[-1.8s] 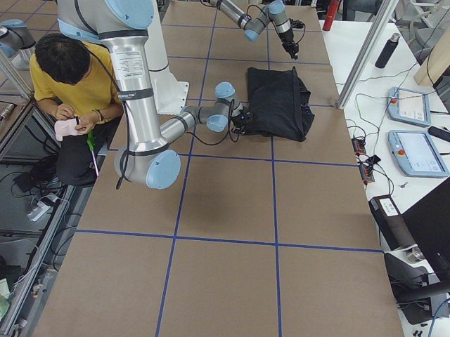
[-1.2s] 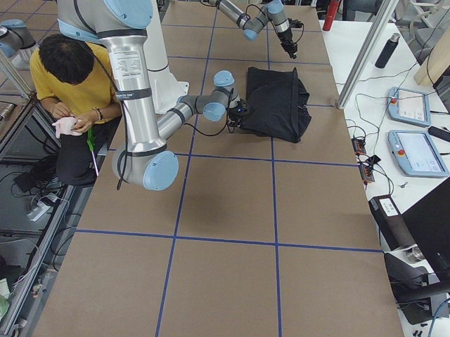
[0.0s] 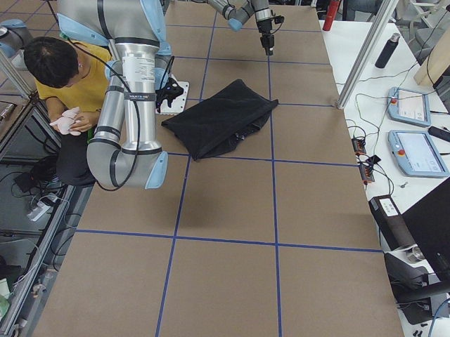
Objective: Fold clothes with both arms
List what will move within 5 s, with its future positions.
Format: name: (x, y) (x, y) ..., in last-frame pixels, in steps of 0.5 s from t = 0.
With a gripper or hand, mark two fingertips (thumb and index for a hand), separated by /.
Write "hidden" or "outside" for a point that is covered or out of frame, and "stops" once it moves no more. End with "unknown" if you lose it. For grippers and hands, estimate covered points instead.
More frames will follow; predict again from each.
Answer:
black garment: (221, 119) (221, 119) (221, 119) (221, 119) (221, 119) (221, 119) (225, 118) (239, 109) (251, 103) (256, 103) (258, 103)
pink plush bunny: (67, 121) (70, 123) (73, 125) (75, 126) (74, 127) (73, 128) (73, 129) (76, 127) stops
hand on the left: (62, 121)/(58, 128) (61, 122)/(61, 131) (60, 123)/(63, 132) (61, 119)/(63, 127) (63, 124)/(65, 131) (64, 128)/(67, 135) (66, 131)/(68, 138) (69, 127)/(69, 134) (72, 124)/(70, 132) (73, 123)/(71, 130) (71, 127)/(72, 134)
hand on the right: (76, 118)/(70, 126) (74, 118)/(69, 125) (73, 118)/(67, 124) (72, 117)/(66, 123) (73, 119)/(69, 126) (75, 121)/(72, 130) (78, 122)/(75, 133) (83, 123)/(81, 133) (87, 123)/(85, 132) (88, 122)/(87, 131) (87, 123)/(83, 131)
robot's left gripper: (270, 55)/(273, 55) (248, 68)/(251, 69) (233, 78)/(236, 81) (232, 80)/(235, 82) (232, 81)/(235, 84) (234, 83)/(234, 83) (238, 78)/(238, 78) (261, 69)/(261, 69) (290, 75)/(290, 75) (302, 76)/(302, 77) (292, 67)/(296, 69)
robot's right gripper: (167, 109)/(159, 113) (185, 96)/(171, 104) (204, 83)/(189, 93) (205, 83)/(191, 93) (203, 85)/(188, 95) (202, 88)/(188, 97) (202, 89)/(188, 98) (203, 88)/(188, 97) (205, 86)/(191, 96) (209, 83)/(195, 93) (217, 80)/(203, 91)

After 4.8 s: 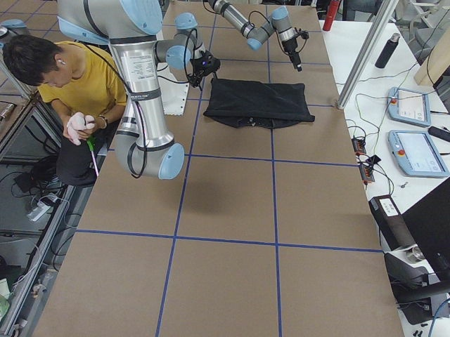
pink plush bunny: (79, 126) (78, 131) (77, 137) (77, 142) (81, 147) (83, 152) (84, 154) (84, 154) (84, 154) (83, 153) (78, 146)
hand on the left: (71, 129)/(72, 137) (71, 123)/(71, 130) (70, 117)/(69, 123) (68, 109)/(65, 113) (61, 97)/(56, 98) (57, 92)/(52, 91) (57, 91)/(52, 90) (57, 91)/(52, 90) (57, 91)/(52, 90) (60, 98)/(55, 99) (72, 131)/(67, 140)
hand on the right: (87, 122)/(83, 130) (86, 124)/(84, 133) (85, 127)/(85, 135) (84, 130)/(85, 139) (83, 134)/(87, 142) (83, 138)/(89, 147) (84, 140)/(90, 150) (84, 140)/(90, 150) (84, 140)/(90, 150) (84, 139)/(90, 149) (84, 134)/(86, 144)
robot's left gripper: (298, 71)/(301, 73) (287, 64)/(290, 66) (286, 63)/(290, 65) (285, 61)/(288, 62) stops
robot's right gripper: (213, 80)/(199, 91) (221, 85)/(209, 95) (215, 95)/(213, 103) (214, 106)/(216, 111) (215, 107)/(214, 114) (214, 107)/(213, 113) (208, 111)/(208, 115) (208, 112)/(208, 115) (209, 112)/(209, 113) (209, 111)/(209, 111) (205, 113)/(205, 113)

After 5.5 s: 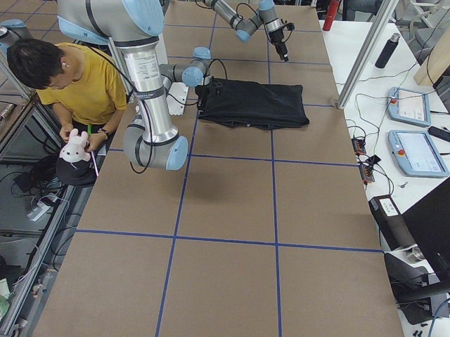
pink plush bunny: (75, 147) (77, 148) (80, 148) (80, 151) (81, 155) (80, 154) (78, 152) (80, 146) (81, 141) (62, 147) (52, 146)
hand on the left: (72, 131)/(67, 139) (67, 117)/(62, 120) (62, 103)/(58, 102) (61, 99)/(56, 99) (60, 95)/(55, 95) (66, 109)/(60, 112) (77, 135)/(69, 142) (78, 133)/(71, 140) (79, 131)/(72, 136) (73, 136)/(65, 139) (69, 137)/(61, 141)
hand on the right: (86, 139)/(86, 150) (88, 140)/(89, 150) (89, 142)/(91, 151) (87, 142)/(90, 152) (86, 143)/(89, 153) (85, 142)/(88, 152) (84, 141)/(88, 151) (86, 142)/(84, 156) (89, 142)/(79, 161) (80, 139)/(75, 151) (78, 141)/(75, 150)
robot's right gripper: (202, 113)/(202, 114) (205, 107)/(202, 112) (216, 105)/(209, 110) (217, 109)/(210, 114) (216, 110)/(208, 115) (214, 111)/(206, 117) (214, 111)/(205, 117) (213, 113)/(206, 118) (212, 114)/(208, 116) (212, 113)/(211, 114) (213, 109)/(212, 110)

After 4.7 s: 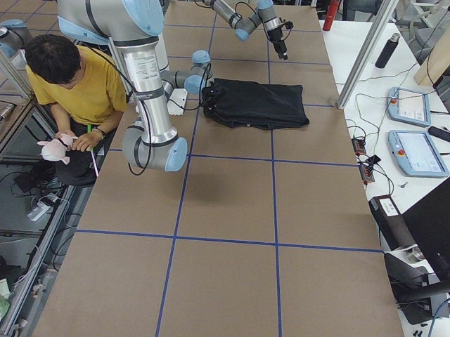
pink plush bunny: (56, 149) (50, 144) (44, 139) (56, 144) (69, 149) (61, 142) (54, 134) (48, 134) (47, 143) (54, 144) (61, 145)
hand on the left: (71, 138)/(62, 140) (67, 137)/(60, 142) (64, 137)/(58, 143) (68, 137)/(60, 145) (73, 137)/(63, 145) (68, 136)/(60, 144) (62, 135)/(57, 142) (60, 135)/(56, 141) (62, 136)/(58, 142) (67, 136)/(62, 141) (72, 136)/(67, 141)
hand on the right: (77, 138)/(73, 148) (79, 142)/(76, 151) (82, 145)/(79, 154) (80, 144)/(80, 156) (77, 142)/(79, 155) (78, 144)/(78, 154) stops
robot's left gripper: (281, 60)/(285, 61) (272, 55)/(277, 53) (248, 61)/(255, 57) (223, 71)/(230, 69) (211, 76)/(218, 75) (209, 78)/(215, 77) (207, 79)/(212, 79) (208, 80)/(211, 80) (211, 80)/(211, 80) (208, 74)/(209, 74) (201, 58)/(202, 58)
robot's right gripper: (213, 112)/(212, 112) (212, 108)/(212, 109) (211, 109)/(211, 110) (211, 108)/(211, 109) (211, 109)/(211, 109) (211, 109)/(210, 110) (211, 109)/(211, 109) (211, 109)/(211, 110) (212, 109)/(211, 110) (211, 107)/(211, 108) (204, 96)/(203, 97)

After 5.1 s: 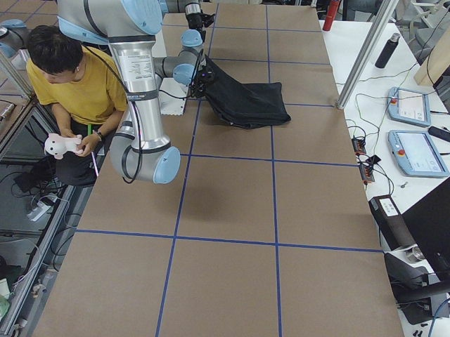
black garment: (246, 100) (250, 101) (253, 103) (258, 104) stops
pink plush bunny: (63, 145) (65, 142) (68, 138) (69, 135) (71, 133) (74, 136) (75, 139) (75, 143) (71, 147) (68, 151) (67, 149)
hand on the left: (73, 136)/(67, 141) (74, 133)/(68, 137) (75, 130)/(69, 133) (76, 128)/(70, 131) (78, 128)/(72, 131) (80, 129)/(72, 132) (72, 129)/(66, 133) (66, 131)/(61, 136) (65, 134)/(58, 140) (63, 138)/(55, 144) (61, 137)/(54, 143)
hand on the right: (79, 145)/(77, 154) (82, 145)/(77, 156) (85, 145)/(78, 158) (86, 145)/(78, 159) (87, 143)/(77, 155) (88, 143)/(79, 150) (89, 143)/(83, 151) (88, 143)/(84, 151) (83, 142)/(81, 153) (78, 141)/(78, 154) (77, 139)/(78, 152)
robot's left gripper: (201, 55)/(201, 55) (220, 53)/(220, 53) (242, 63)/(242, 62) (259, 68)/(259, 68) (282, 71)/(285, 70) (285, 67)/(292, 66) (286, 62)/(292, 61) (289, 52)/(293, 51) stops
robot's right gripper: (204, 94)/(203, 94) (221, 92)/(220, 93) (242, 96)/(241, 97) (257, 101)/(256, 102) (286, 108)/(282, 111) (307, 98)/(297, 108) (294, 91)/(284, 103) (269, 95)/(266, 99) (271, 105)/(271, 105) (286, 113)/(286, 113) (305, 112)/(305, 112)

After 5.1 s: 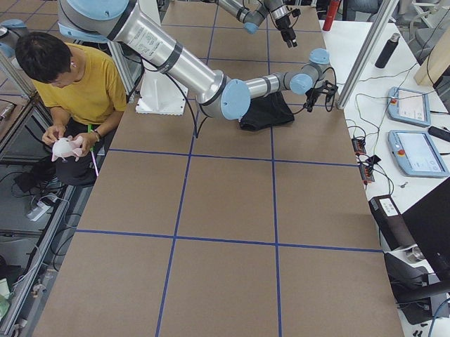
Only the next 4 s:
robot's left gripper: (290, 48)/(294, 47) (286, 35)/(287, 37) (284, 15)/(281, 19) (277, 2)/(273, 8) outside outside outside stops
robot's right gripper: (309, 112)/(309, 112) (324, 134)/(324, 134) (323, 180)/(323, 180) (281, 218)/(281, 218) (250, 214)/(250, 214) (244, 209)/(244, 209) (246, 198)/(247, 212) (249, 192)/(251, 215) (254, 189)/(256, 212)

